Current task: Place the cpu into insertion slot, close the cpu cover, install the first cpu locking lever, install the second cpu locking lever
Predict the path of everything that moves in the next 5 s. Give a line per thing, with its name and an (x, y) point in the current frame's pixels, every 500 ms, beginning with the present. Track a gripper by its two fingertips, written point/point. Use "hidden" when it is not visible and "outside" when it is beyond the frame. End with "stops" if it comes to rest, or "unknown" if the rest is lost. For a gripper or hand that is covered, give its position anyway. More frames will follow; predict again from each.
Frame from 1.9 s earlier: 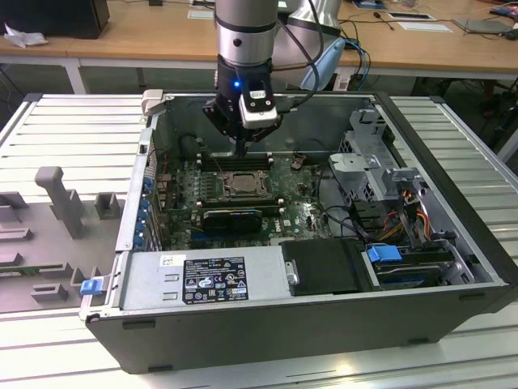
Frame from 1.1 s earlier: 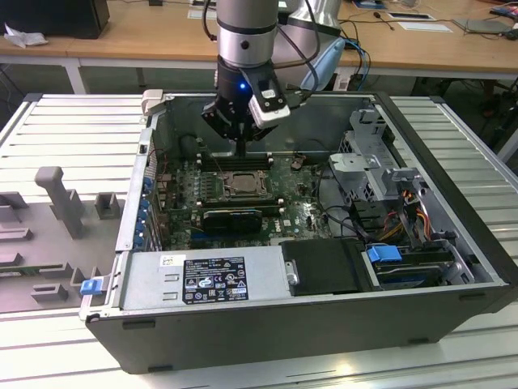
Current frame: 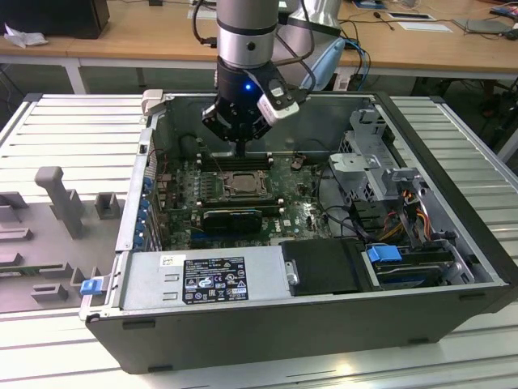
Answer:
first metal CPU locking lever: (215, 160) (215, 160) (215, 160) (215, 160) (215, 160) (215, 160) (215, 160) (218, 161) (225, 162) (231, 164) (237, 165)
gripper: (240, 157)/(239, 157) (226, 158)/(225, 158) (213, 161)/(213, 161) (207, 163)/(206, 163) (203, 160)/(203, 160) (202, 157)/(202, 157) (202, 155)/(202, 155) (208, 154)/(207, 154) (221, 154)/(221, 154) (234, 155)/(233, 155) (238, 158)/(237, 158)

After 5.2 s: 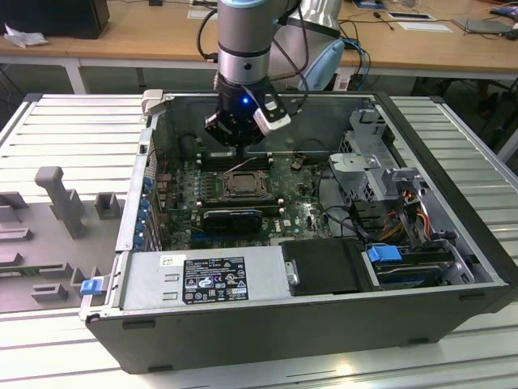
gripper: (239, 160)/(239, 160) (242, 162)/(241, 162) (242, 161)/(242, 161) (246, 162)/(245, 162) (249, 164)/(249, 164) (251, 166)/(250, 166) stops

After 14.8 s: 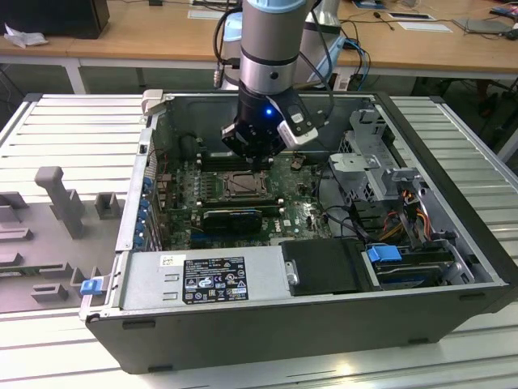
gripper: (256, 171)/(255, 171) (256, 172)/(255, 172) (256, 173)/(256, 173) (256, 173)/(256, 173) (256, 174)/(256, 174) (257, 176)/(256, 176) (257, 175)/(257, 175) (258, 180)/(257, 180) (257, 183)/(256, 183) (255, 182)/(255, 182) (253, 179)/(253, 179)

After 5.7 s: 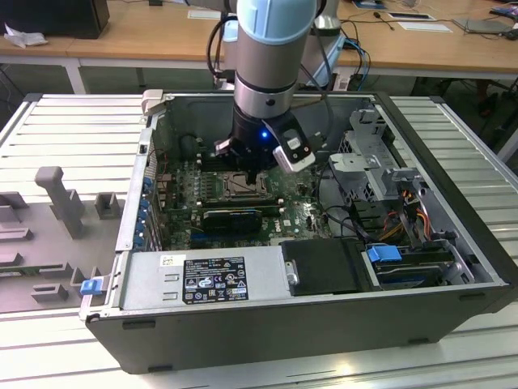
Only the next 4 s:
gripper: (251, 182)/(250, 182) (249, 185)/(249, 185) (238, 189)/(238, 189) (235, 194)/(234, 194) (232, 198)/(231, 198) (227, 198)/(227, 198) stops

